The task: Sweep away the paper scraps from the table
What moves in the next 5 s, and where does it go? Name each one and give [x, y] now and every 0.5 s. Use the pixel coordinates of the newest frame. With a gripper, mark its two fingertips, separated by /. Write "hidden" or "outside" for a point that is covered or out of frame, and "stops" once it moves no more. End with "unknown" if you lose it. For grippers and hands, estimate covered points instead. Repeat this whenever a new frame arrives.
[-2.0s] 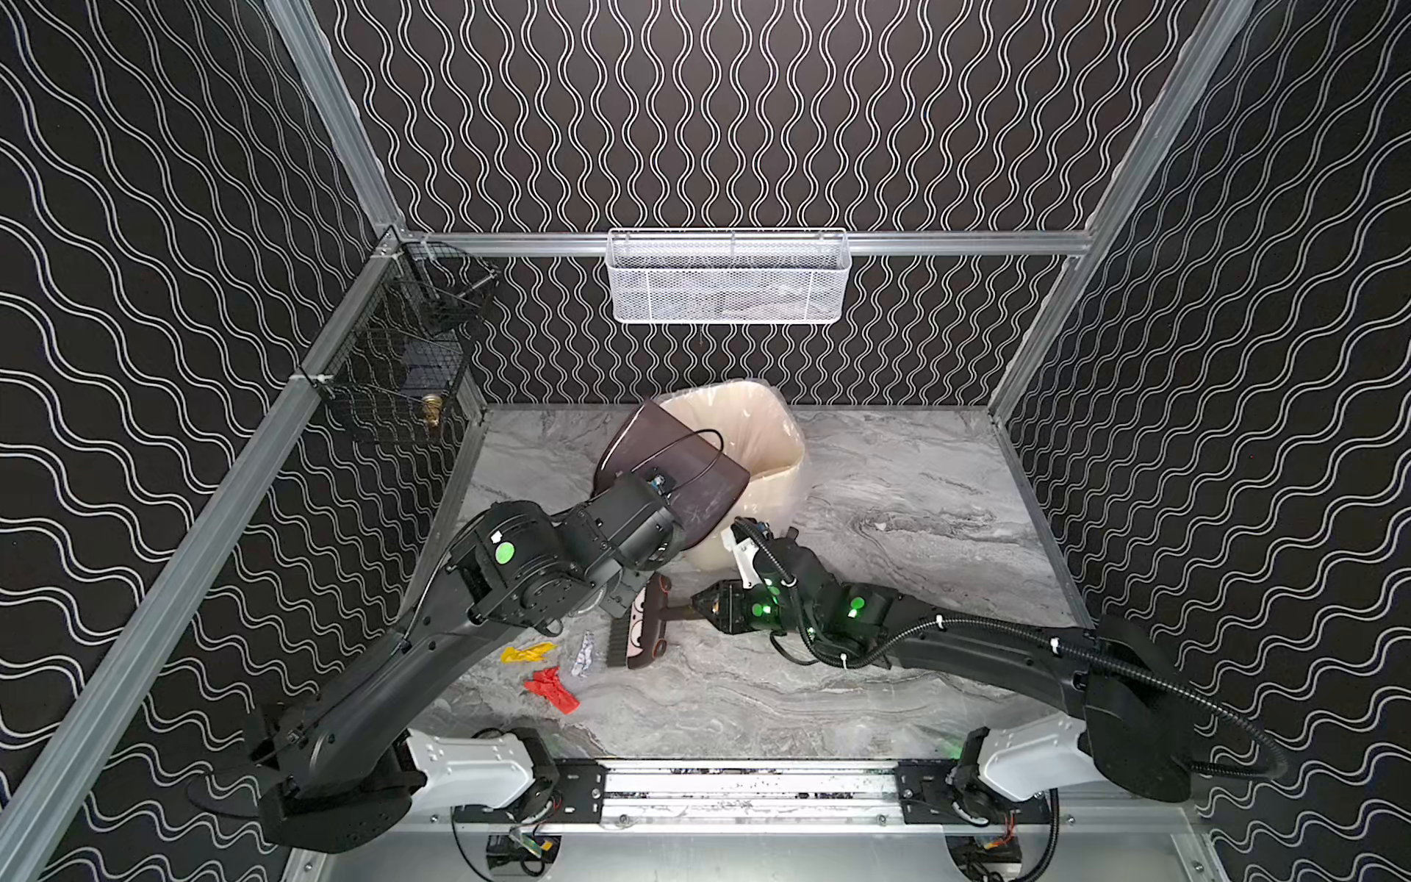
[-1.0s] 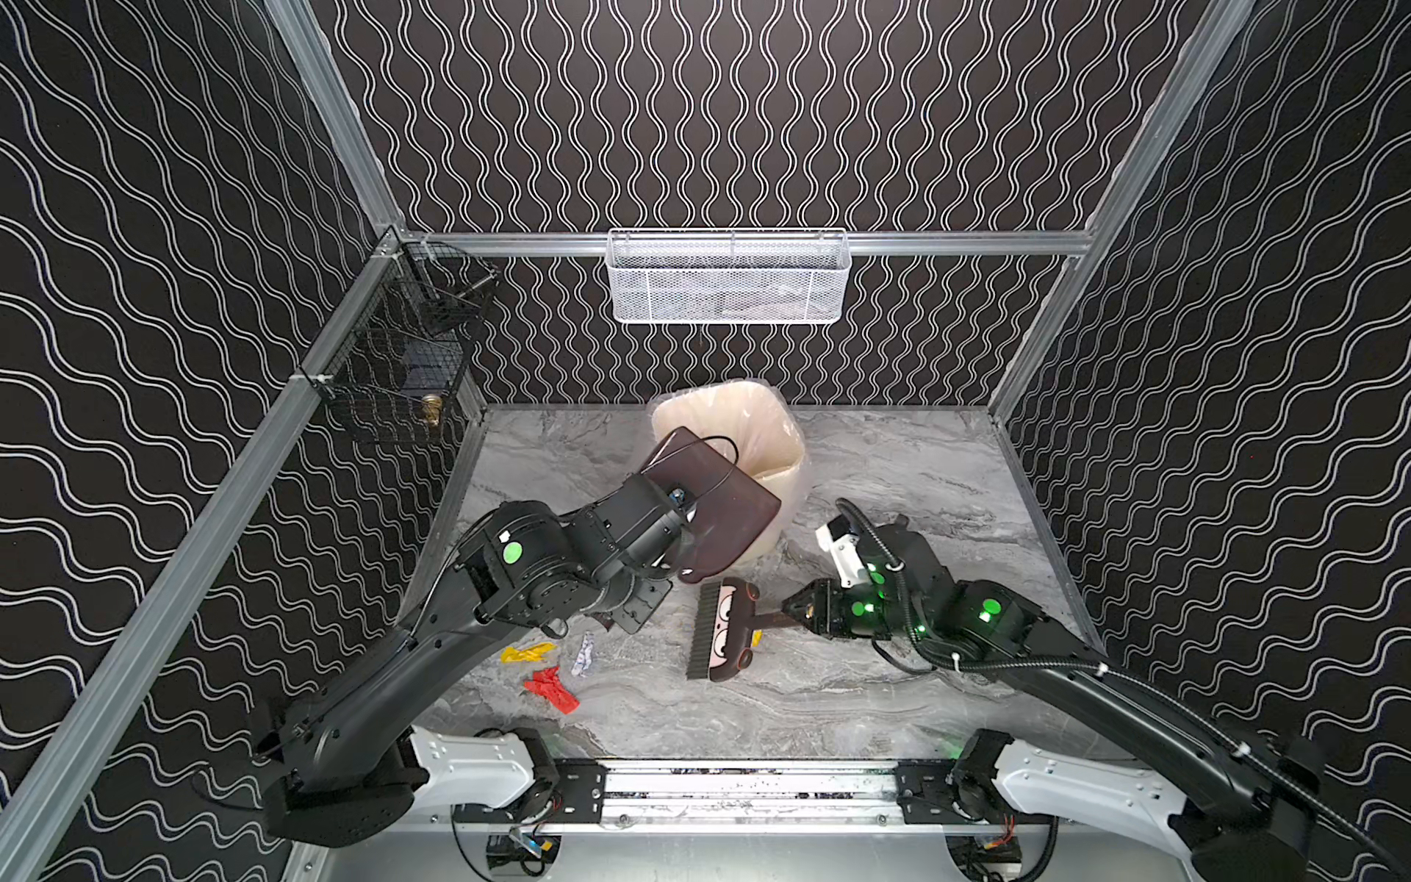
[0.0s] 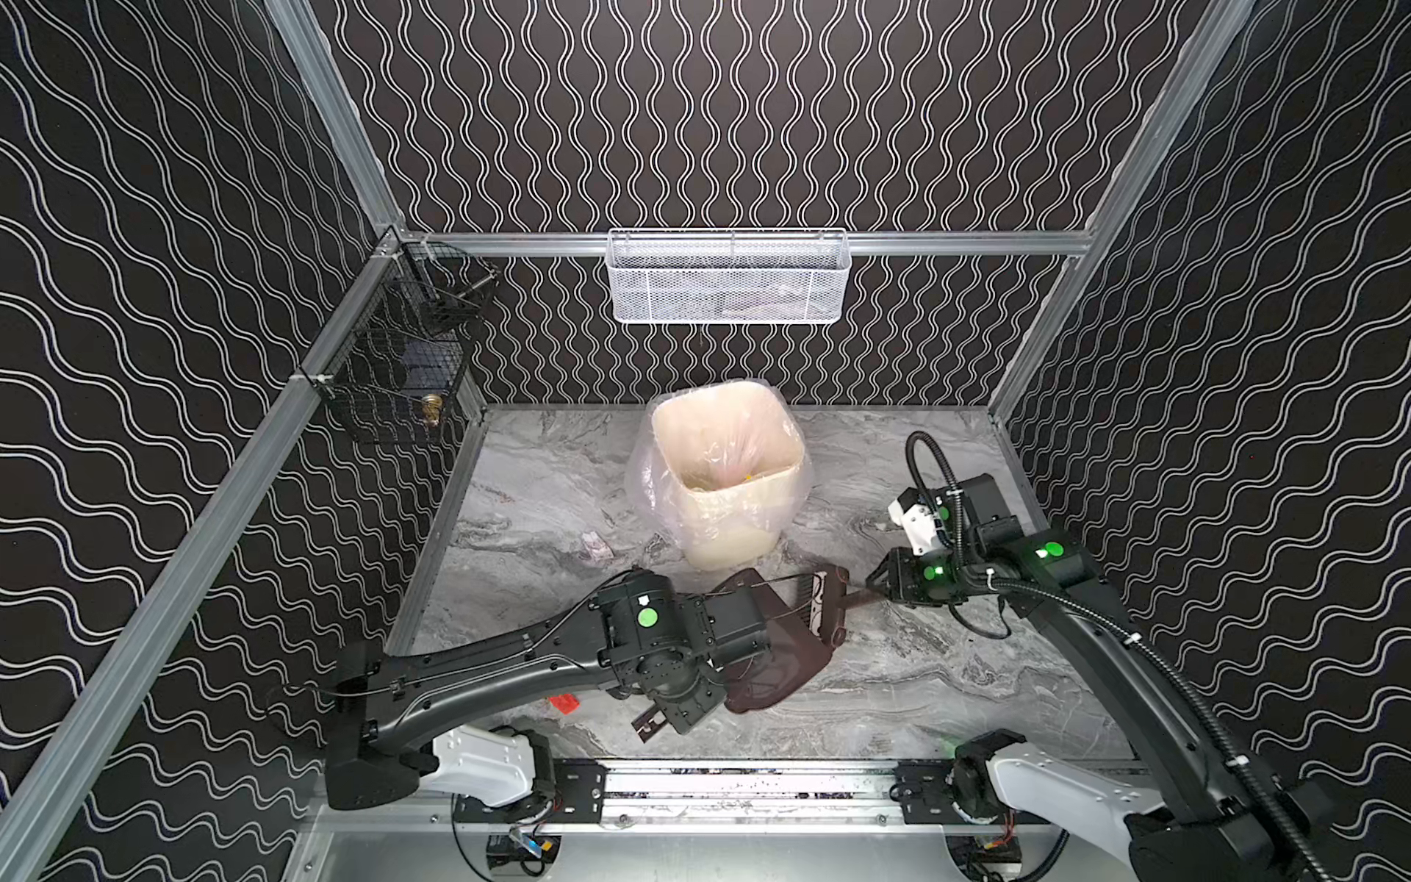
brown dustpan: [761, 650] [756, 691] [758, 700] [763, 681] [764, 672] [762, 663] [758, 645] [752, 616] [720, 562] [686, 505] [661, 456]
brown hand brush: [829, 604] [870, 579] [882, 578] [863, 596] [845, 604] [831, 607] [831, 597] [853, 567] [861, 557] stops
yellow paper scrap: hidden [822, 626] [822, 626] [822, 625] [804, 634] [774, 650] [753, 651] [744, 632] [712, 582] [677, 521] [653, 467]
robot's left gripper: [682, 689]/[695, 705] [686, 710]/[697, 727] [702, 708]/[711, 725] [704, 689]/[712, 705] [704, 679]/[711, 694] [703, 679]/[711, 694] [699, 671]/[709, 686] [691, 666]/[702, 682] [650, 616]/[666, 629] [617, 551]/[635, 559] [609, 509]/[626, 515]
robot's right gripper: [868, 579]/[880, 579] [904, 543]/[919, 542] [903, 543]/[917, 540] [866, 560]/[879, 553] [833, 570]/[844, 561] [804, 588]/[816, 580] [866, 544]/[879, 541] [908, 527]/[922, 526] stops

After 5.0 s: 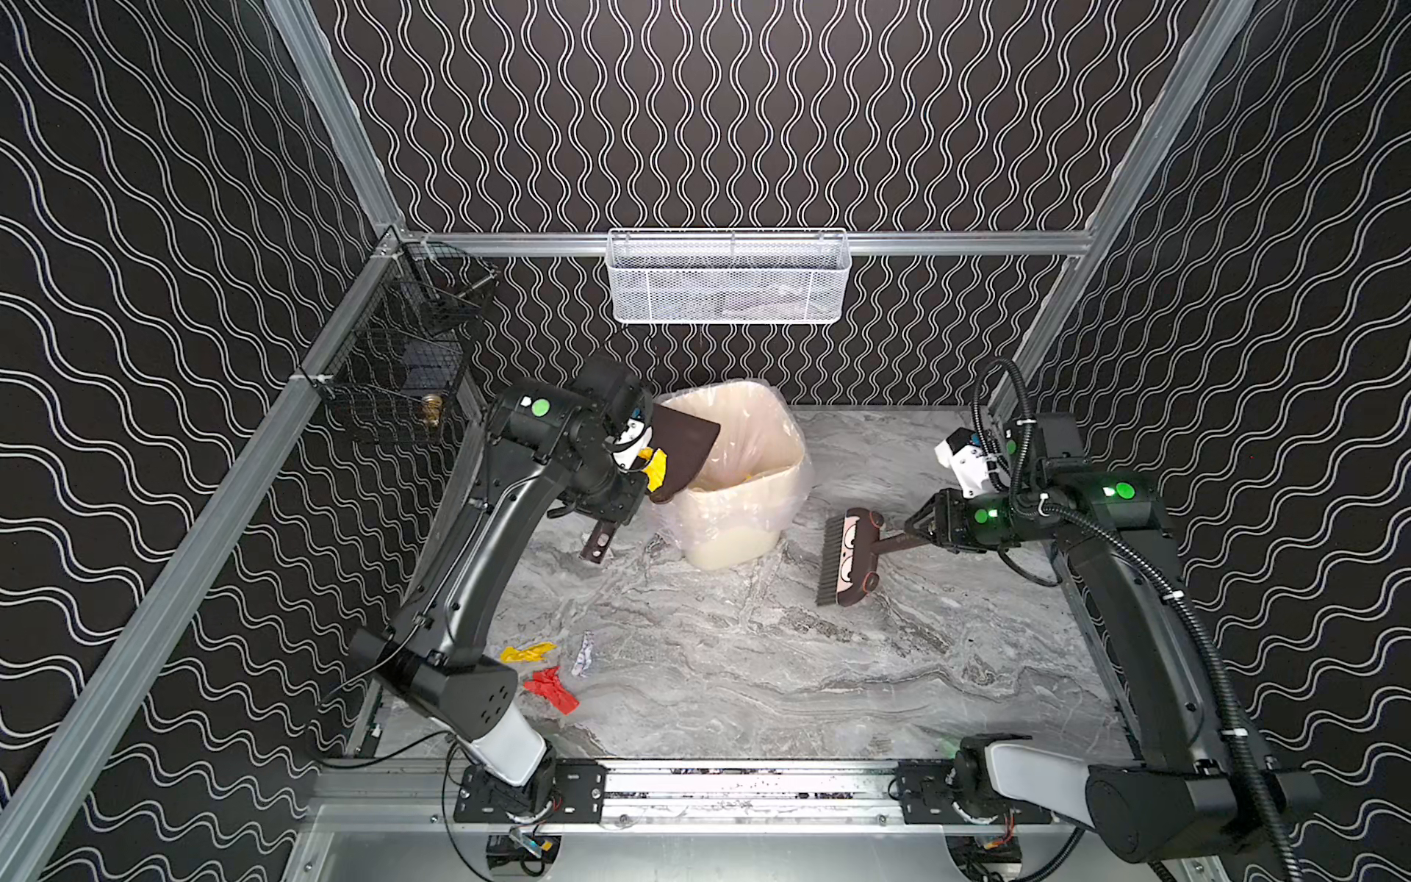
brown dustpan: [661, 456] [666, 429] [671, 402] [685, 405] [701, 415] [679, 428] [657, 441] [639, 454] [639, 461] [648, 460] [697, 491]
brown hand brush: [858, 553] [857, 571] [856, 590] [851, 596] [847, 600] [765, 624] [683, 649] [623, 665] [651, 649] [687, 646] [733, 648]
robot's left gripper: [609, 509]/[626, 515] [608, 475]/[624, 485] [616, 456]/[628, 470] [634, 445]/[640, 461] [646, 438]/[648, 455] [633, 420]/[643, 435] [576, 495]/[594, 505] [583, 520]/[601, 530] [579, 527]/[596, 537] [590, 525]/[607, 534] [617, 534]/[633, 545]
robot's right gripper: [907, 526]/[920, 526] [906, 543]/[918, 544] [906, 553]/[918, 554] [897, 560]/[909, 562] [897, 564]/[909, 566] [874, 574]/[885, 574] [773, 646]/[781, 641] [657, 619]/[667, 613] [677, 609]/[688, 605] [742, 609]/[753, 606] [758, 609]/[769, 607]

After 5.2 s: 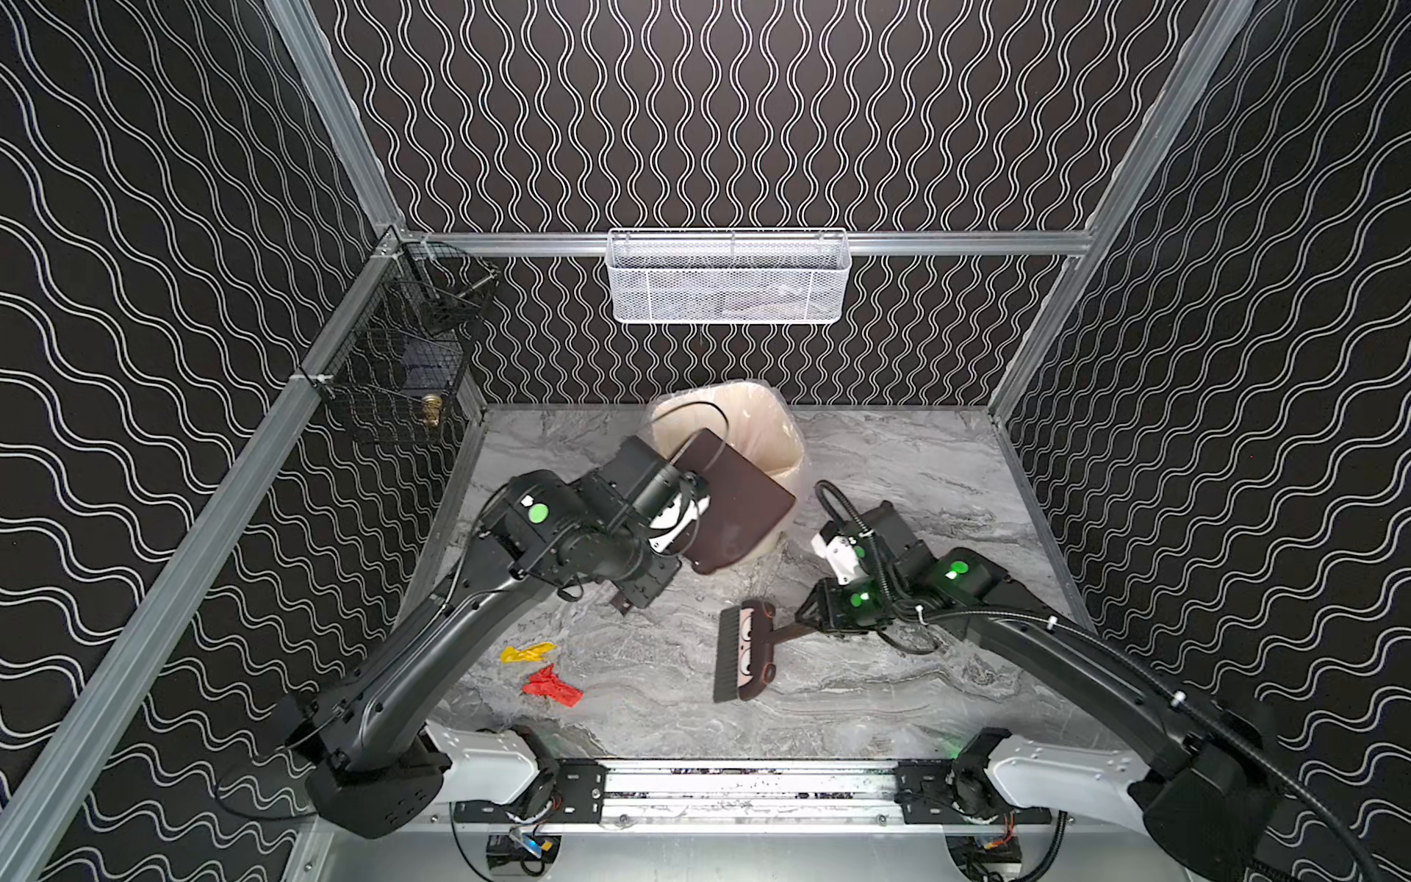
brown dustpan: [721, 507] [748, 598] [746, 667] [750, 693] [756, 703] [761, 703] [761, 701] [760, 698] [758, 691] [757, 684] [754, 660]
brown hand brush: [752, 648] [826, 623] [862, 596] [861, 601] [852, 607] [829, 623] [803, 635] [828, 623] [800, 612] [785, 621] [817, 591]
robot's left gripper: [652, 561]/[666, 574] [677, 640]/[689, 655] [671, 700]/[682, 716] [685, 706]/[694, 722] [690, 708]/[699, 725] [697, 708]/[706, 724] [695, 708]/[704, 724] [695, 709]/[704, 724] [696, 697]/[704, 713] [695, 691]/[703, 707] [689, 681]/[699, 696]
robot's right gripper: [797, 613]/[809, 612] [860, 591]/[874, 591] [890, 565]/[906, 563] [880, 564]/[895, 562] [868, 567]/[882, 564] [841, 579]/[854, 573] [808, 607]/[820, 599] [849, 583]/[863, 578] [817, 571]/[830, 565] [806, 593]/[818, 587] [856, 560]/[869, 556]

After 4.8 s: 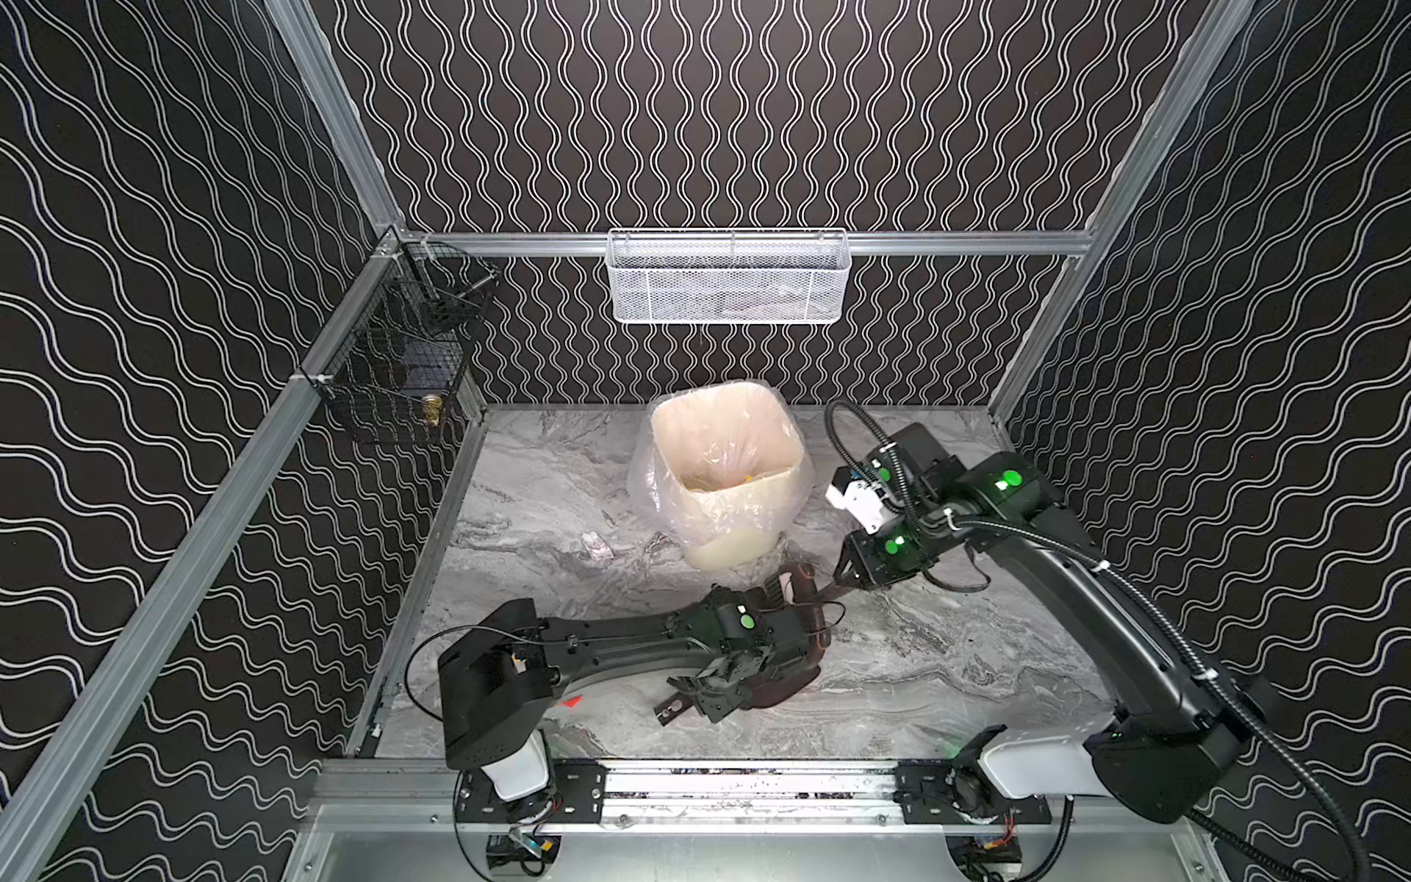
brown dustpan: [761, 673] [743, 634] [733, 592] [716, 535] [687, 475] [677, 437] [687, 424] [698, 410] [704, 414] [705, 412] [705, 395]
brown hand brush: [802, 611] [841, 563] [856, 551] [851, 543] [849, 544] [848, 549] [846, 559] [845, 568] [847, 574] [845, 583] [783, 644]
robot's left gripper: [696, 684]/[706, 699] [678, 672]/[689, 688] [663, 650]/[678, 666] [656, 596]/[675, 605] [618, 518]/[636, 524] [614, 476]/[629, 485] [618, 452]/[629, 466] [634, 440]/[639, 457] [651, 434]/[651, 451] [650, 428]/[648, 445] [637, 452]/[648, 468]
robot's right gripper: [835, 577]/[847, 572] [893, 535]/[906, 534] [911, 532]/[923, 531] [907, 519]/[919, 519] [906, 517]/[918, 518] [904, 532]/[916, 533] [899, 540]/[911, 541] [898, 542]/[910, 544] [903, 544]/[915, 545] [902, 556]/[914, 558] [845, 616]/[855, 615]

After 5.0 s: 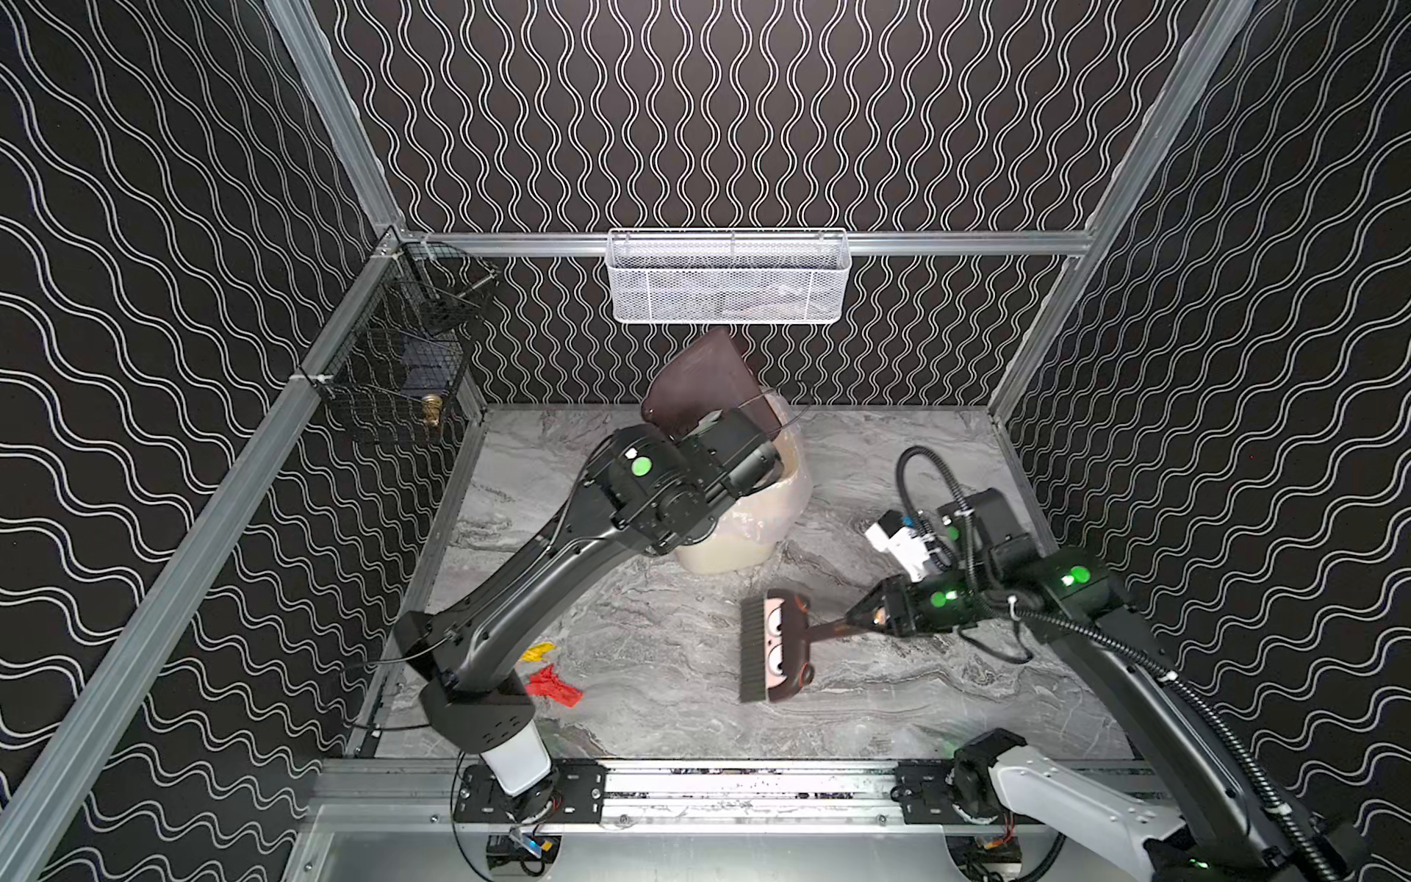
brown dustpan: [705, 395] [679, 428] [679, 448] [675, 452] [677, 459] [700, 480] [744, 540] [750, 614] [736, 668] [732, 699] [737, 694]
brown hand brush: [783, 644] [657, 679] [567, 659] [647, 645] [680, 638] [706, 652] [766, 648] [831, 621] [866, 603] [863, 613] [845, 618]
red paper scrap: [553, 688] [553, 688] hidden hidden [662, 654] [721, 660] [758, 657] hidden [798, 642] stops
robot's left gripper: [637, 452]/[648, 468] [618, 488]/[634, 500] [616, 507]/[632, 519] [611, 512]/[626, 523] [616, 515]/[632, 526] [633, 533]/[648, 544] [689, 598]/[701, 613] [674, 655]/[685, 671] [664, 705]/[674, 720] [664, 710]/[674, 726] [677, 701]/[686, 717]
robot's right gripper: [846, 616]/[855, 615] [716, 650]/[724, 643] [626, 630]/[634, 623] [687, 633]/[697, 627] [705, 620]/[713, 616] [729, 628]/[737, 626] [820, 625]/[829, 625] [875, 604]/[886, 604] [895, 584]/[908, 583] [878, 584]/[890, 581] [866, 589]/[877, 586]

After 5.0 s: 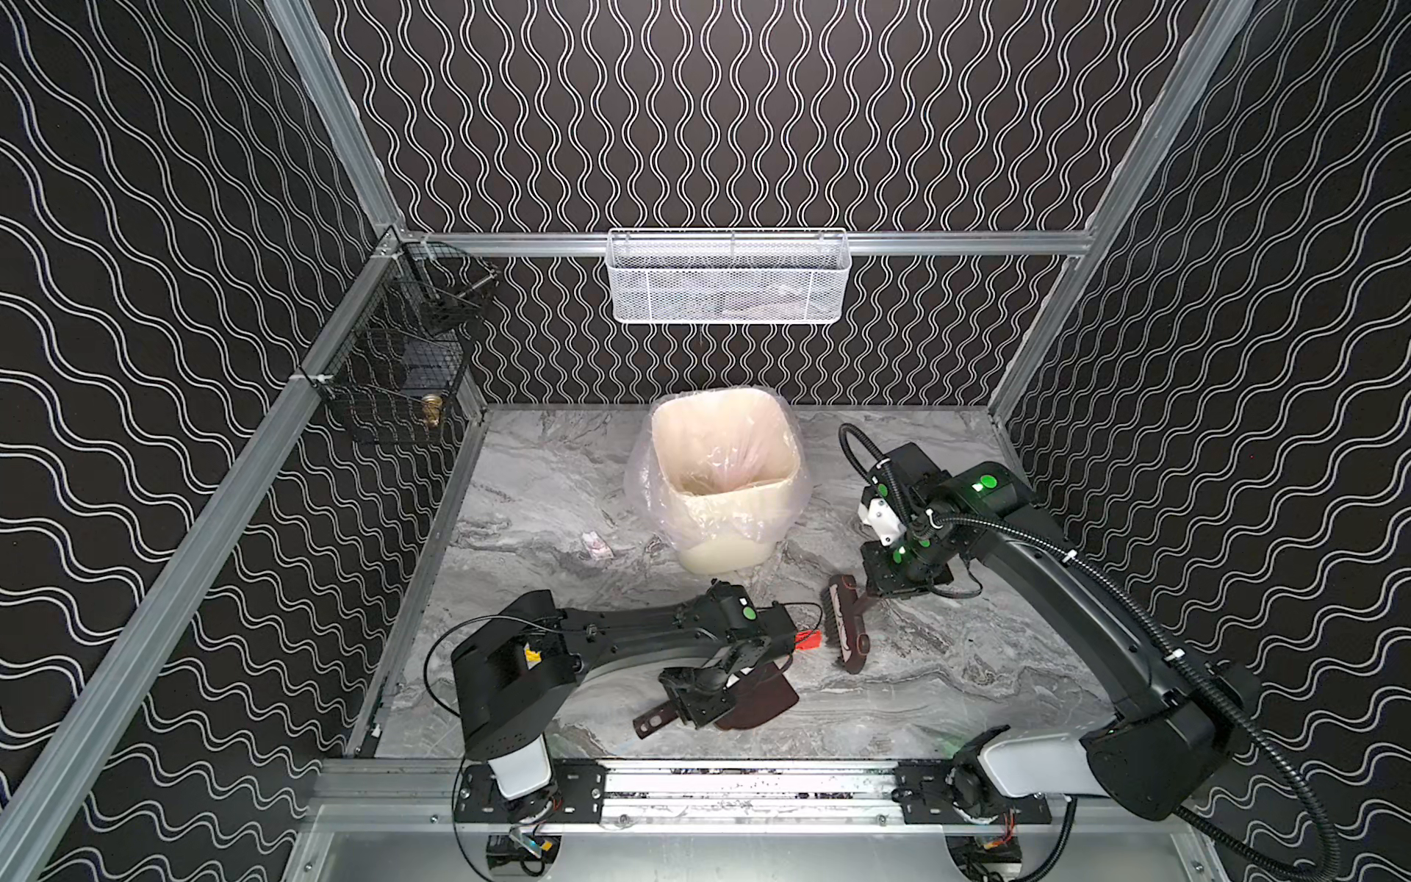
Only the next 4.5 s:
brown dustpan: [736, 695] [747, 688] [749, 671] [762, 658] [749, 614] [706, 521] [669, 465] [664, 437] [678, 423] [681, 410]
brown hand brush: [849, 617] [796, 631] [827, 618] [849, 601] [855, 583] [850, 571] [849, 567] [851, 573] [852, 582] [847, 591]
red paper scrap: [798, 642] hidden hidden hidden [743, 589] [701, 508] [661, 453] [658, 427] [670, 426] hidden
robot's left gripper: [675, 701]/[684, 717] [684, 700]/[693, 716] [686, 696]/[697, 710] [700, 694]/[711, 711] [685, 675]/[700, 691] [651, 590]/[670, 599] [602, 521]/[620, 526] [601, 478]/[618, 486] [604, 446]/[616, 460] [621, 436]/[626, 453]
robot's right gripper: [867, 588]/[879, 586] [818, 605]/[827, 600] [850, 596]/[860, 593] [893, 582]/[904, 582] [909, 569]/[919, 571] [906, 560]/[915, 561] [907, 556]/[916, 558] [907, 555]/[917, 557] [906, 563]/[916, 565] [902, 572]/[912, 574]

